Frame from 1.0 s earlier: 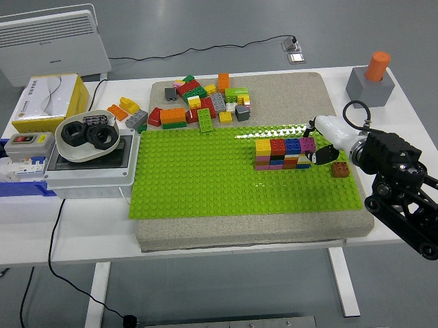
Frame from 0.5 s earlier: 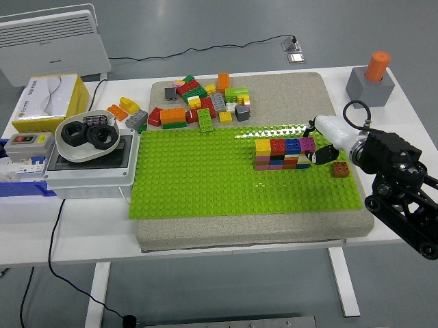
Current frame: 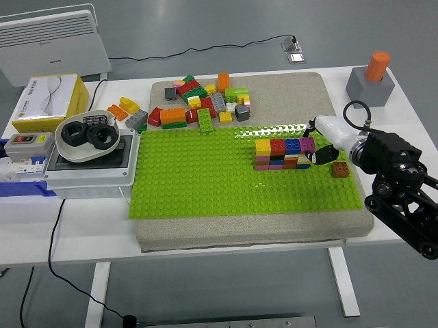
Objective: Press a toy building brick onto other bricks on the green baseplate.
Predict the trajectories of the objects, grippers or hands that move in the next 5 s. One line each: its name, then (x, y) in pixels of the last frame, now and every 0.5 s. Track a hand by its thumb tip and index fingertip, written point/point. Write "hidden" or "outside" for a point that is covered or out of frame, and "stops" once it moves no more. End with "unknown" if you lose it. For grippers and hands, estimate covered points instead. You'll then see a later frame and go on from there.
white and black robot hand: (307, 154)/(305, 136) (307, 153)/(304, 135) (306, 153)/(303, 127) (301, 154)/(304, 114) (292, 151)/(308, 127) (290, 155)/(308, 135) (290, 159)/(308, 140) (291, 161)/(308, 143) (289, 147)/(306, 128) (298, 128)/(312, 113) (378, 89)/(384, 82)

